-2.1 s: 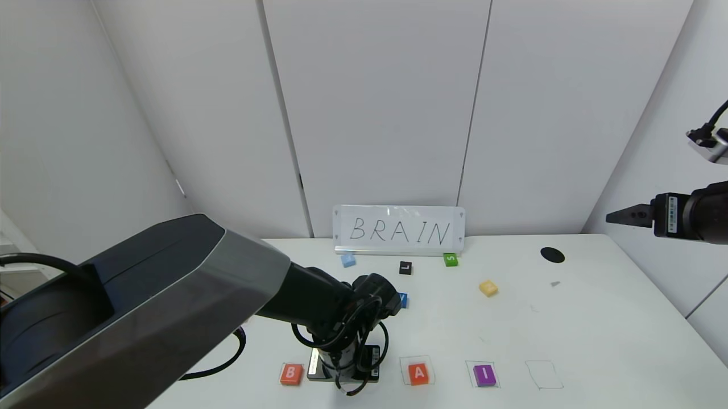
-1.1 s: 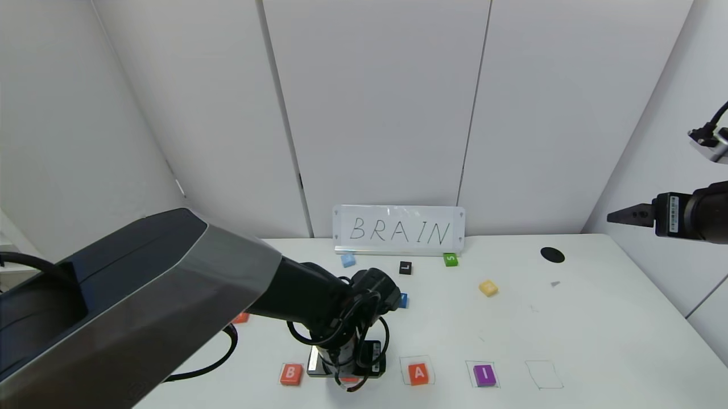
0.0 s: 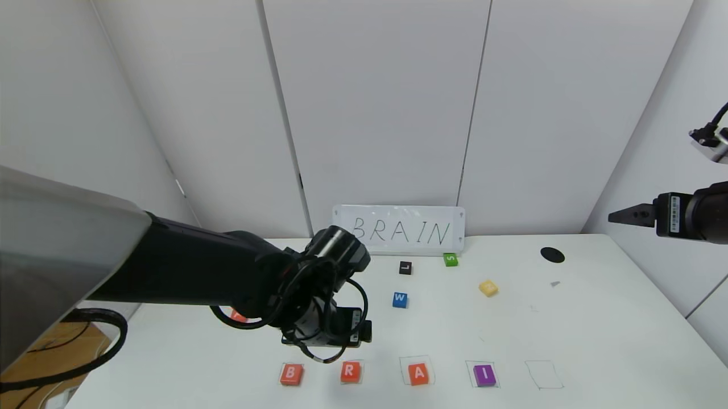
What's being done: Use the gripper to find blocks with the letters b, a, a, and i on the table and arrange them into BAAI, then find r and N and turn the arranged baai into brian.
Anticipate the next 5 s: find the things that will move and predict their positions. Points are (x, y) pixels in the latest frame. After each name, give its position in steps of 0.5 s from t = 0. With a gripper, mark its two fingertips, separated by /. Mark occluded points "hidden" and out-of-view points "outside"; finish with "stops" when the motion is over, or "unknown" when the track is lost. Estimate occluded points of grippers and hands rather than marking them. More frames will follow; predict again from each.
robot's left gripper: (310, 339)/(366, 340) (291, 307)/(346, 310) (271, 285)/(325, 290) (265, 280)/(319, 284) (265, 280)/(319, 284) (264, 279)/(318, 283) (264, 280)/(318, 284) (265, 281)/(319, 285) stops
robot's right gripper: (619, 222)/(686, 231) (614, 225)/(680, 235) (604, 228)/(669, 239) (560, 233)/(618, 255) (525, 231)/(580, 261) (504, 236)/(553, 269) (491, 249)/(536, 281) (485, 260)/(527, 291) (481, 271)/(522, 301) (481, 274)/(521, 303) (480, 277)/(519, 305)

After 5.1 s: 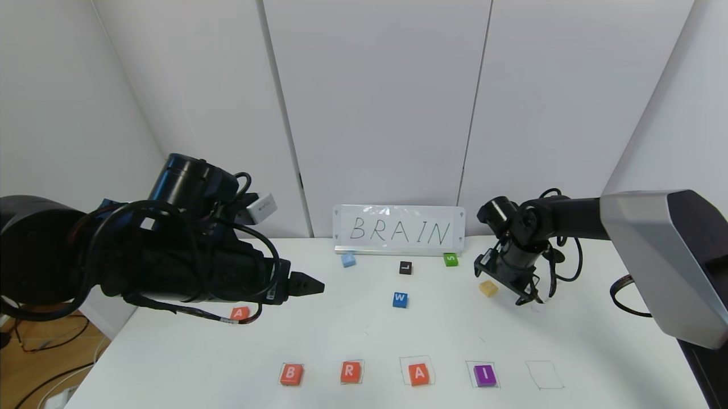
yellow letter N block: (488, 289) (488, 289) (488, 289) (488, 289) (488, 289) (488, 289) (488, 289) (493, 291) (499, 295) stops
robot's right gripper: (479, 278)/(519, 306) (480, 280)/(519, 307) (480, 282)/(520, 309) (481, 285)/(521, 312) (482, 287)/(522, 314) (479, 289)/(519, 315) (479, 287)/(519, 314) (480, 287)/(520, 313) (491, 296)/(506, 305) stops

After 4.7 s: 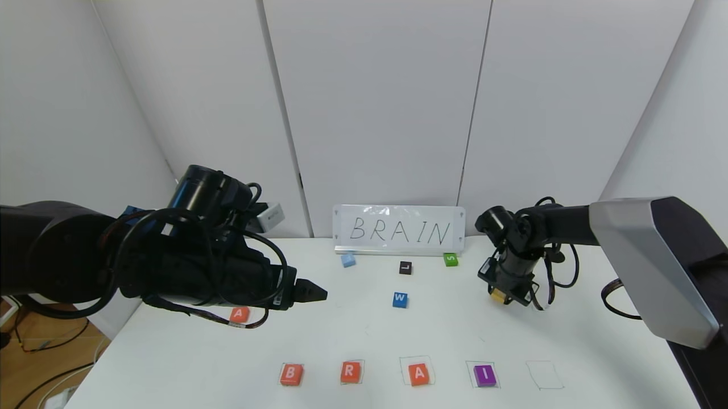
yellow letter N block: (499, 295) (506, 291) (517, 299) (534, 318) (555, 344) (562, 358) (551, 363) (547, 369) (547, 373) hidden hidden
robot's right gripper: (493, 297)/(505, 305) (499, 294)/(512, 302) (514, 303)/(529, 310) (525, 322)/(542, 327) (555, 355)/(573, 359) (564, 374)/(582, 376) (550, 375)/(567, 377) (549, 384)/(565, 386) (549, 387)/(566, 389) stops

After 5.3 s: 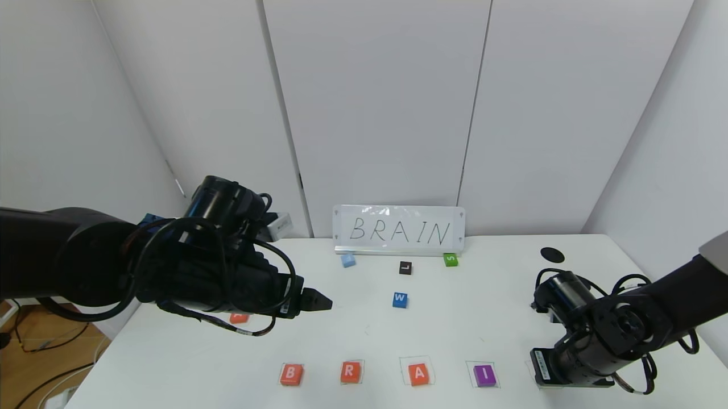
robot's left gripper: (277, 301)/(328, 307) (277, 301)/(328, 307) (276, 301)/(328, 307) (276, 301)/(328, 307) (276, 301)/(328, 307) (276, 300)/(328, 306) (276, 297)/(328, 304) (260, 293)/(316, 302) (196, 322)/(260, 340) (91, 355)/(165, 379) outside
robot's right gripper: (547, 390)/(564, 392) (547, 390)/(563, 392) (535, 391)/(575, 393) (530, 390)/(580, 393) (528, 388)/(582, 392) (530, 377)/(586, 382) (534, 360)/(593, 366) (562, 358)/(629, 364) (656, 382)/outside outside outside

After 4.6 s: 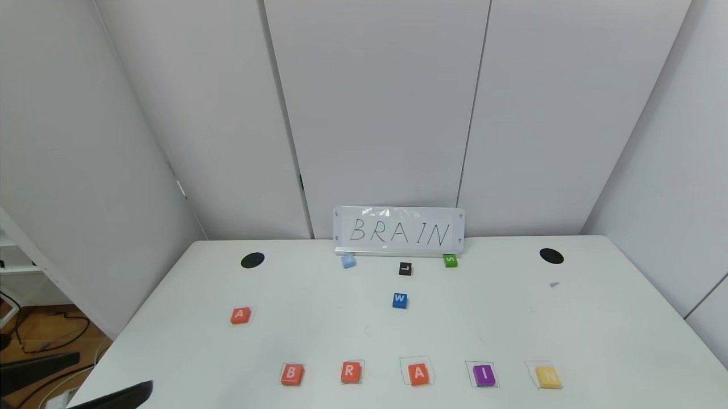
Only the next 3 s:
robot's left gripper: (65, 369)/(141, 394) outside outside outside outside outside outside

